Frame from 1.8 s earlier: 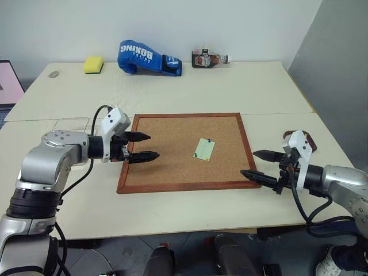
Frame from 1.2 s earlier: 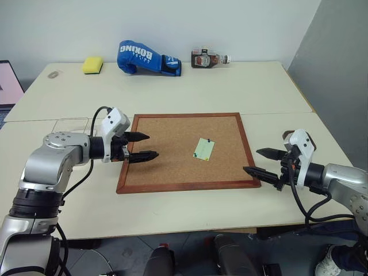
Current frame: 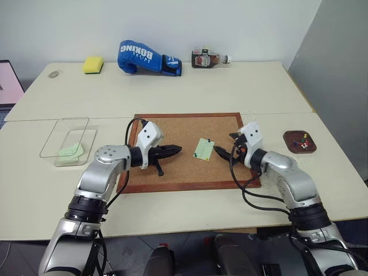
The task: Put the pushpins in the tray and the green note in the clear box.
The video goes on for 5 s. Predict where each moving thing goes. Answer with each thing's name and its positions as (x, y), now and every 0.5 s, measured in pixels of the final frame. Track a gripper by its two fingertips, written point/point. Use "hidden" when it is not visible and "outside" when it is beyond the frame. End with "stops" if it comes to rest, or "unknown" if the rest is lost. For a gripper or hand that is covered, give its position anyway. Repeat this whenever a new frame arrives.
left gripper: (182, 148)/(182, 149) (181, 158)/(181, 160) (181, 158)/(181, 160) (180, 158)/(180, 160) (180, 158)/(180, 159) (181, 158)/(181, 160) (181, 158)/(181, 160) stops
right gripper: (229, 135)/(213, 147) (219, 135)/(203, 145) (210, 136)/(201, 143) (206, 131)/(201, 135) (206, 125)/(205, 127) (246, 127)/(244, 128) (289, 135)/(288, 137) (289, 135)/(287, 137) (299, 131)/(289, 140) (263, 137)/(253, 149) (227, 143)/(216, 158)

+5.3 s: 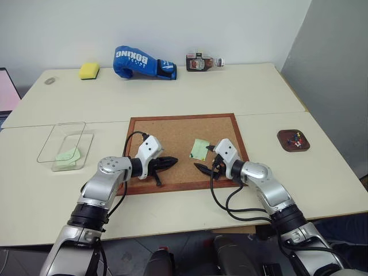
yellow pushpin: (203, 159) (202, 159) hidden hidden hidden hidden (291, 136) hidden (290, 137) stops
right gripper: (206, 147)/(194, 163) (198, 152)/(193, 159) (197, 155)/(196, 156) (201, 136)/(200, 137) (244, 132)/(243, 134) (285, 134)/(283, 137) (289, 129)/(282, 139) (270, 126)/(257, 131) (201, 141)/(188, 157) (189, 147)/(181, 159) (188, 148)/(186, 152)

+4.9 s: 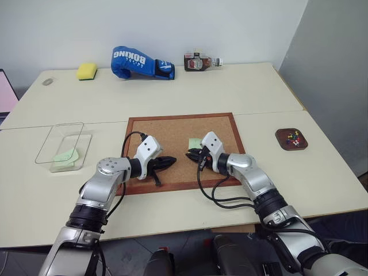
green paper note: (197, 148) (197, 141) (202, 129) (202, 128) (199, 127) (198, 128) (199, 131) (200, 135) (216, 142) (233, 149) (241, 155)
blue pushpin: (294, 137) (294, 137) (298, 137) (299, 138) (301, 139) (302, 139) (302, 139) (302, 139) hidden hidden hidden
yellow pushpin: (290, 137) (290, 137) (294, 137) (295, 137) stops
left gripper: (177, 159)/(177, 160) (177, 158)/(177, 159) (181, 148)/(181, 151) (190, 136)/(191, 138) (199, 127)/(201, 129) (205, 122)/(207, 124) (204, 125)/(205, 127) (204, 128)/(205, 130) (223, 135)/(224, 137) (242, 142)/(243, 145) (251, 148)/(252, 151)
right gripper: (188, 150)/(185, 154) (189, 140)/(188, 142) (193, 132)/(192, 134) (193, 135)/(192, 137) (190, 138)/(189, 140) (189, 138)/(188, 141) (190, 131)/(189, 133) (192, 124)/(190, 126) (235, 126)/(233, 128) (277, 128)/(276, 130) (301, 129)/(300, 132)

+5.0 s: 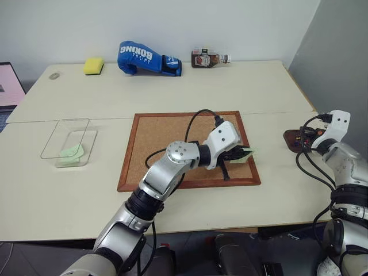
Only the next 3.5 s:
green paper note: (241, 155) (239, 157) (237, 159) (174, 136) (96, 107) hidden hidden hidden
left gripper: (251, 148)/(252, 151) (249, 150)/(251, 154) (247, 152)/(250, 156) (181, 127)/(184, 129) (100, 96)/(104, 96) (66, 95)/(78, 92) (64, 103)/(89, 96) (62, 111)/(101, 100)
right gripper: (301, 129)/(300, 132) (302, 131)/(298, 137) (305, 129)/(293, 126) (269, 120)/(253, 133) (218, 113)/(205, 142) (200, 110)/(188, 144) stops

